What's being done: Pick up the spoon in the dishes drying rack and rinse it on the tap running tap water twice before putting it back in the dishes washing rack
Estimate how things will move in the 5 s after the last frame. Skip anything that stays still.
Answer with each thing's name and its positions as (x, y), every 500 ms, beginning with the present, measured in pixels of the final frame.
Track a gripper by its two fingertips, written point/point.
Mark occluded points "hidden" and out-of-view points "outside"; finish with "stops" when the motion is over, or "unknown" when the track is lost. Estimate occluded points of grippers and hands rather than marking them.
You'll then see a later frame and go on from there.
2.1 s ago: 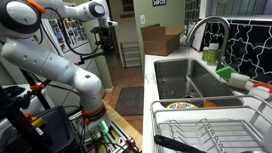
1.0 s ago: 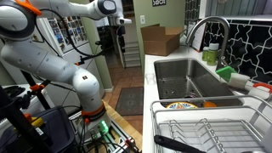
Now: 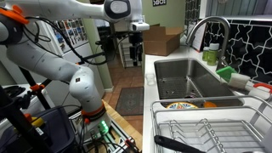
metal serving spoon with black handle: (208, 151) (208, 151) (208, 151) (208, 151) (208, 151) (208, 151) (208, 151) (207, 150) (207, 147) (221, 140) (215, 142)
gripper: (136, 66)/(141, 62) (157, 83)/(163, 75) (174, 87)/(173, 76) (181, 102)/(179, 88) (193, 147)/(188, 119) outside/(192, 136) outside/(191, 146) outside/(195, 149) (202, 151)/(200, 145) (223, 145)/(221, 139) (210, 147)/(208, 141)

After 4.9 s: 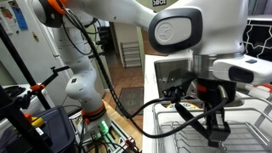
metal serving spoon with black handle: (217, 141) (207, 145) (205, 151) (205, 151) (206, 151) (209, 151) (215, 149) (223, 133) (220, 124) (213, 128) (210, 130)
gripper: (213, 147)/(211, 141) (202, 149)/(201, 143) (202, 151)/(200, 132) outside/(197, 138) outside/(198, 151) outside outside (226, 136)/(221, 134) (224, 118)/(219, 117) (203, 121)/(200, 119) (193, 124)/(191, 122)

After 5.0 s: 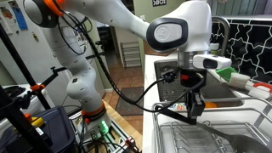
metal serving spoon with black handle: (210, 130) (211, 133) (213, 136) (213, 136) (214, 135) (218, 130) (225, 126) (224, 116) (201, 88) (181, 65) (172, 60)
gripper: (193, 124)/(191, 122) (191, 129)/(189, 125) (190, 144)/(186, 128) (189, 146)/(187, 130) (191, 142)/(190, 137) (201, 137)/(201, 135) (213, 132)/(213, 131) (220, 129)/(219, 127) (208, 107)/(208, 106) (173, 68)/(173, 67) (166, 63)/(166, 62)

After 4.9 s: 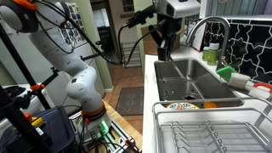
gripper: (166, 63)/(166, 62) (166, 63)/(167, 62) (169, 59)/(169, 59) (168, 57)/(168, 56) (169, 55)/(169, 54) (168, 53)/(168, 52) (168, 54)/(168, 53) (169, 54)/(169, 53) (168, 54)/(169, 53) (168, 55)/(169, 54) (167, 53)/(167, 53)

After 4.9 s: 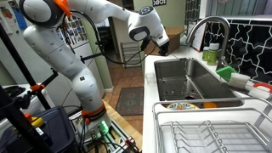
metal serving spoon with black handle: (174, 55) (172, 61) (168, 71) (166, 72) (169, 68) (172, 56) (173, 57) (173, 57) (172, 64) (171, 72) (169, 75)
gripper: (167, 53)/(167, 53) (166, 60)/(166, 59) (164, 70)/(164, 69) (162, 72)/(162, 72) (163, 66)/(163, 65) (166, 54)/(166, 53) (166, 54)/(167, 53) (166, 55)/(167, 54) (168, 63)/(168, 62) (166, 72)/(166, 71) (164, 76)/(164, 75)

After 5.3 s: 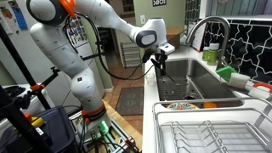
metal serving spoon with black handle: (167, 76) (171, 74) (182, 70) (197, 67) (210, 69) (213, 75) (217, 93) (205, 109) (205, 116) (205, 123) (209, 129)
gripper: (164, 76)/(164, 76) (165, 74)/(166, 74) (170, 71)/(171, 70) (186, 60)/(187, 59) (193, 61)/(194, 60) (196, 65)/(196, 64) (194, 79)/(196, 78) (186, 96)/(187, 95) (185, 110)/(186, 109) (186, 117)/(190, 112) (189, 119)/(201, 103)

